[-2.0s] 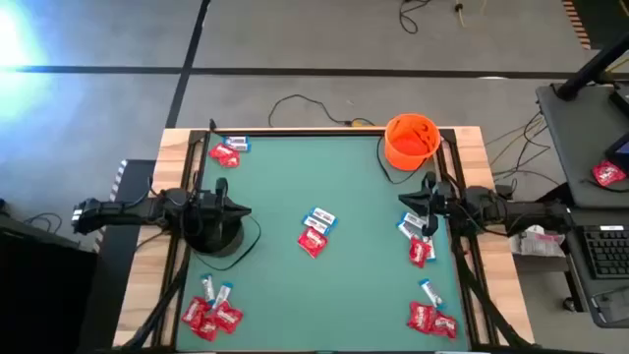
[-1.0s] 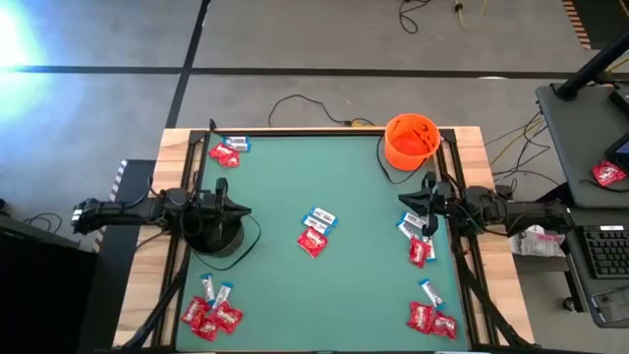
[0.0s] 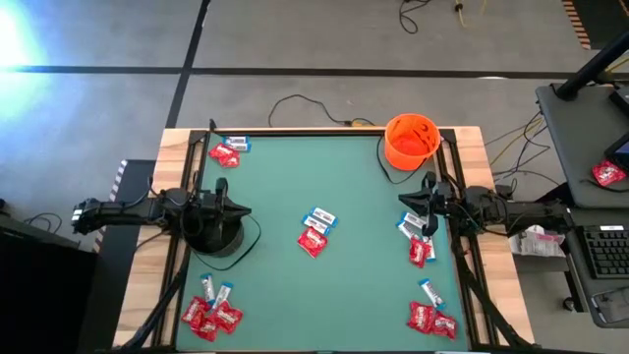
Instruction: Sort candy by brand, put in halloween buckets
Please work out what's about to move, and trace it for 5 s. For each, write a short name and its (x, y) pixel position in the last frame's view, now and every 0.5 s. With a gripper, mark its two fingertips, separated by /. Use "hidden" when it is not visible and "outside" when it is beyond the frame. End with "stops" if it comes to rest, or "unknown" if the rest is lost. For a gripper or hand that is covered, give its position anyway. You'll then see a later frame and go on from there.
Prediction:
red candy packet: (222, 152) hidden hidden hidden hidden (222, 152) (223, 152) (233, 156) (248, 152) (265, 146) hidden
red candy packet: (229, 158) hidden hidden hidden (229, 158) (229, 158) (229, 158) (238, 165) (242, 168) stops
robot's left gripper: (251, 212)/(251, 212) (233, 193)/(233, 193) (233, 163)/(233, 163) (235, 154)/(239, 152) (228, 151)/(239, 146) (222, 159)/(232, 154) (214, 156)/(222, 148) (228, 166)/(236, 159) (245, 157)/(245, 157) (280, 148)/(280, 148) (234, 210)/(234, 210)

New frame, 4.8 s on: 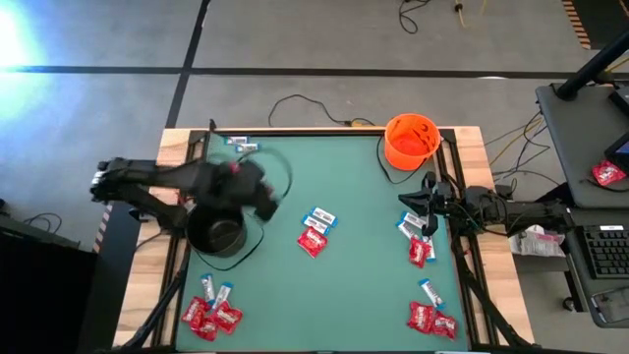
red candy packet: (243, 170) (243, 170) (243, 170) (243, 170) (244, 170) (245, 169) (257, 171) (275, 174) (251, 194) (216, 217) (227, 218)
robot's left gripper: (260, 189)/(260, 189) (216, 218)/(217, 218) (216, 223)/(222, 224) (237, 186)/(254, 186) (236, 161)/(252, 161) (239, 167)/(253, 168) (257, 162)/(258, 162) (285, 160)/(285, 160) (266, 196)/(266, 196) (215, 220)/(215, 220) (213, 211)/(219, 216)
robot's right gripper: (396, 200)/(396, 200) (396, 200)/(396, 200) (396, 200)/(396, 200) (396, 197)/(396, 197) (400, 186)/(400, 185) (402, 179)/(402, 179) (411, 167)/(411, 167) (402, 184)/(402, 184) (385, 201)/(385, 201) (364, 203)/(364, 203) (343, 227)/(343, 227)

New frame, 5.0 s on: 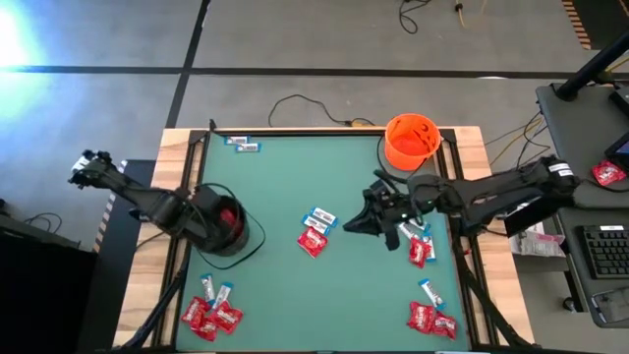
red candy packet: (227, 218) (222, 233) (222, 233) (222, 233) (222, 233) (222, 233) hidden hidden hidden hidden hidden
red candy packet: (313, 242) (313, 242) (313, 242) (313, 242) (313, 243) (313, 243) (287, 234) (261, 225) (235, 215) hidden hidden
robot's left gripper: (213, 211)/(219, 216) (270, 209)/(281, 221) (296, 223)/(310, 237) (306, 234)/(320, 247) (304, 238)/(317, 252) (298, 245)/(310, 259) (297, 252)/(300, 256) (280, 240)/(280, 240) (227, 219)/(227, 219) (219, 229)/(219, 229) (219, 224)/(223, 230)
robot's right gripper: (343, 227)/(343, 227) (352, 239)/(352, 239) (361, 264)/(361, 263) (359, 282)/(359, 282) (358, 283)/(358, 283) (361, 281)/(361, 280) (355, 265)/(355, 264) (351, 254)/(351, 254) (337, 244)/(337, 243) (335, 239)/(335, 239) (332, 244)/(332, 244)

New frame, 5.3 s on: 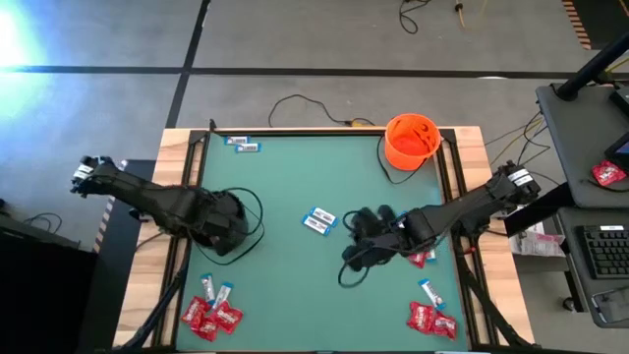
red candy packet: (419, 252) (419, 253) (401, 260) (348, 271) (309, 272) (309, 274) (309, 275) (298, 268) (261, 242) (230, 220) (229, 224)
robot's left gripper: (218, 222)/(227, 234) (240, 204)/(250, 221) (259, 220)/(267, 238) (273, 243)/(281, 263) (288, 253)/(294, 273) (306, 262)/(308, 281) (308, 269)/(307, 285) (303, 275)/(303, 276) (241, 231)/(241, 232) (221, 215)/(222, 216) (228, 220)/(236, 234)
robot's right gripper: (353, 234)/(353, 234) (410, 241)/(411, 241) (422, 250)/(422, 250) (337, 262)/(337, 262) (345, 254)/(345, 254) (334, 255)/(334, 255) (329, 257)/(329, 257) (334, 268)/(334, 267) (335, 265)/(335, 264) (332, 262)/(332, 262) (330, 261)/(330, 260)

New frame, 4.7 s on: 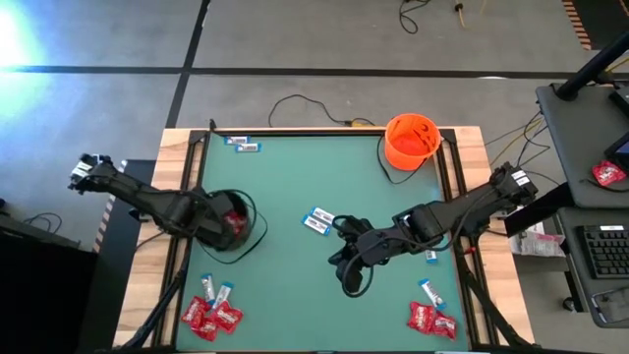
red candy packet: (226, 317) (226, 317) (226, 317) (226, 317) (226, 317) (234, 302) (228, 244) hidden hidden (226, 224) (226, 224)
robot's left gripper: (221, 215)/(225, 222) (230, 242)/(233, 262) (230, 302)/(228, 323) (231, 308)/(226, 327) (235, 305)/(230, 320) (243, 297)/(243, 298) (235, 239)/(235, 240) (220, 211)/(221, 211) (225, 210)/(229, 216) (226, 245)/(230, 261) (195, 304)/(197, 317)
robot's right gripper: (330, 261)/(330, 260) (330, 261)/(330, 261) (325, 243)/(325, 242) (330, 258)/(332, 253) (332, 260)/(335, 252) (335, 260)/(337, 252) (332, 238)/(335, 232) (338, 255)/(339, 250) (339, 259)/(341, 250) (337, 250)/(341, 236) (339, 252)/(344, 233)

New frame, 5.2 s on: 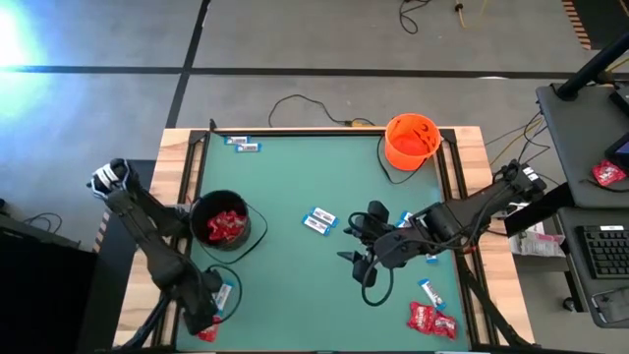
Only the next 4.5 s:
red candy packet: hidden (196, 312) (197, 315) hidden hidden hidden hidden (231, 229) (225, 229) (225, 229)
robot's left gripper: (190, 306)/(194, 317) (191, 309)/(197, 322) (192, 310)/(198, 322) (194, 308)/(195, 312) (207, 317)/(207, 317) (233, 241)/(233, 242) (217, 222)/(220, 227) (219, 246)/(227, 262) (196, 324)/(205, 343) (201, 322)/(208, 340)
robot's right gripper: (339, 253)/(344, 233) (339, 254)/(345, 234) (339, 255)/(346, 236) (358, 248)/(365, 232) (380, 226)/(382, 213) (381, 214)/(382, 199) (386, 206)/(389, 191) (389, 205)/(391, 189) (409, 211)/(411, 196) (425, 243)/(427, 228)

